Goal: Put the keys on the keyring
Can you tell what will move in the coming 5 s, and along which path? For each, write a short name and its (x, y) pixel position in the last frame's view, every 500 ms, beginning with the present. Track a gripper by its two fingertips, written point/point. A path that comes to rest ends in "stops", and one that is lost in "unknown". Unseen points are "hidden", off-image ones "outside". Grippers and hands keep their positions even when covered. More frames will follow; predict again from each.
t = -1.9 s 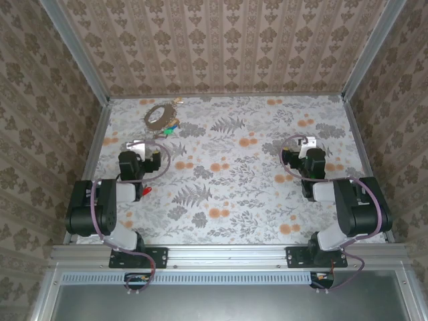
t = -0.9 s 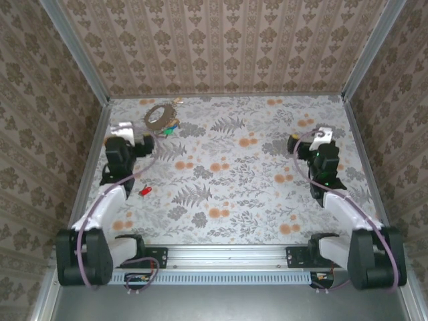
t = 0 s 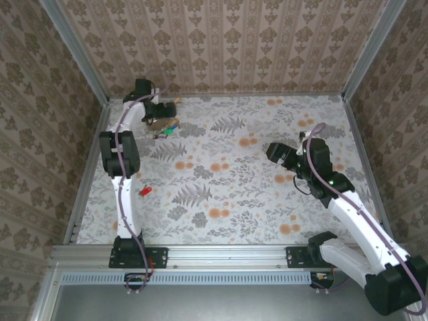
metal keyring plate with tagged keys: (160, 118) (162, 119) (186, 142) (210, 165) (225, 179) stops
robot's left gripper: (153, 117)/(172, 113) (162, 123)/(179, 118) (195, 149)/(213, 149) (224, 177)/(244, 184) (153, 160)/(170, 153) (140, 191)/(148, 184) (140, 200)/(145, 196) (144, 198)/(144, 198) (165, 179)/(165, 179) (136, 196)/(144, 190) (137, 197)/(143, 193)
robot's right gripper: (271, 147)/(291, 155) (269, 155)/(290, 162) (268, 151)/(289, 159) (279, 152)/(301, 163) (255, 163)/(270, 164) (236, 170)/(249, 167) (236, 169)/(250, 166) (237, 169)/(250, 166) (237, 169)/(249, 163) (232, 174)/(246, 165) (234, 172)/(247, 164)

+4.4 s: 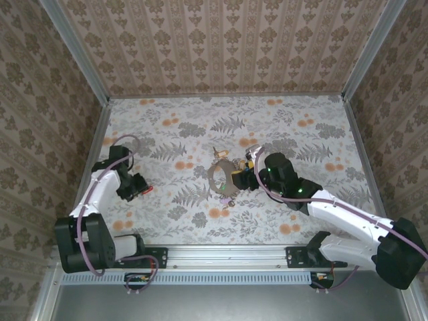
key with red tag: (146, 191) (146, 190) (146, 190) (146, 189) (146, 189) (157, 171) (167, 156) hidden hidden hidden hidden
robot's left gripper: (137, 195)/(145, 190) (136, 197)/(142, 193) (142, 195)/(146, 193) (140, 191)/(143, 190) (140, 192)/(143, 190) (144, 192)/(144, 192) (170, 156)/(170, 156) (207, 172)/(207, 172) (221, 177)/(221, 177) (209, 190)/(209, 190) (214, 211)/(214, 211)
robot's right gripper: (232, 173)/(246, 165) (233, 172)/(247, 164) (234, 172)/(248, 164) (235, 171)/(248, 164) (236, 172)/(248, 164) (236, 171)/(248, 164) (238, 171)/(251, 160) (224, 191)/(229, 178) (219, 183)/(222, 177) (246, 169)/(254, 161) (252, 168)/(264, 163)

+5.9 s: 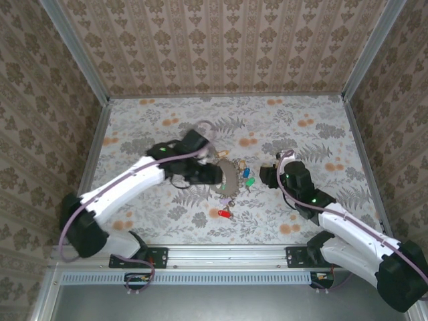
metal keyring plate with tagged keys: (225, 179) (225, 179) (217, 175) (210, 171) (207, 170) (207, 170) (206, 171) (204, 172) (201, 175) stops
robot's left gripper: (208, 182)/(220, 182) (185, 174)/(197, 170) (184, 174)/(196, 171) (183, 171)/(193, 168) (166, 173)/(176, 170) (159, 180)/(168, 176) (160, 185)/(169, 181) (161, 181)/(170, 177) (164, 180)/(172, 175) (170, 170)/(180, 167) (163, 167)/(174, 166)
robot's right gripper: (262, 167)/(273, 166) (236, 181)/(246, 181) (224, 179)/(232, 181) (215, 173)/(223, 175) (215, 179)/(221, 176) (207, 186)/(213, 184) (211, 191)/(214, 189) (205, 189)/(207, 188) (195, 195)/(200, 191) (216, 187)/(218, 178) (215, 190)/(215, 184)

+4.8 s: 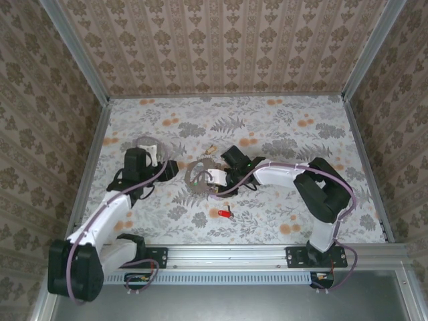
metal keyring plate with tagged keys: (201, 176) (201, 173) (200, 171) (194, 170) (194, 170) (194, 171) (191, 172) (185, 176) (183, 179) stops
robot's left gripper: (166, 166)/(176, 165) (162, 166)/(173, 165) (163, 167)/(173, 166) (162, 169)/(173, 168) (168, 170)/(179, 169) (173, 165)/(185, 165) (166, 167)/(179, 164) (154, 164)/(167, 160) (167, 176)/(175, 174) (173, 181)/(178, 179) (173, 179)/(179, 177)
robot's right gripper: (216, 193)/(217, 186) (214, 187)/(214, 182) (215, 180)/(215, 180) (206, 172)/(207, 168) (217, 169)/(219, 163) (217, 166)/(219, 159) (209, 176)/(211, 171) (185, 195)/(187, 190) (202, 173)/(205, 170) (198, 188)/(201, 186) (195, 199)/(197, 196)

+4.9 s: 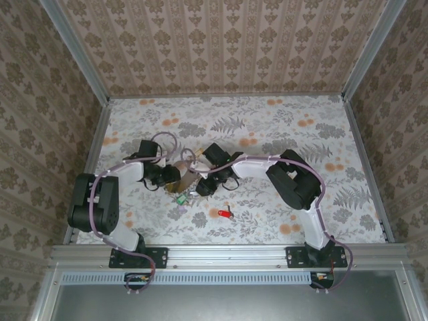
metal keyring plate with tagged keys: (182, 178) (182, 177) (183, 176) (183, 175) (183, 175) (184, 172) (189, 167) (194, 166) (199, 169) stops
robot's left gripper: (173, 181)/(179, 179) (174, 177)/(180, 174) (173, 176)/(179, 174) (173, 176)/(179, 173) (173, 175)/(179, 173) (174, 175)/(179, 173) (175, 160)/(181, 158) (180, 151)/(184, 155) (193, 160)/(195, 166) (195, 162)/(197, 168) (197, 163)/(198, 167)
robot's right gripper: (197, 193)/(199, 191) (196, 206)/(197, 203) (195, 186)/(196, 180) (191, 187)/(192, 181) (192, 182)/(192, 178) (194, 178)/(194, 178) (202, 167)/(203, 167) (202, 161)/(202, 160) (199, 162)/(199, 162) stops

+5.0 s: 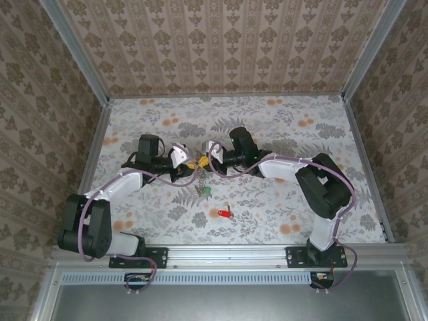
robot's right gripper: (199, 165)/(199, 164) (200, 166)/(201, 163) (206, 168)/(207, 161) (207, 167)/(207, 161) (204, 167)/(204, 163) (204, 167)/(204, 167) (203, 167)/(203, 167) (203, 167)/(203, 163) stops

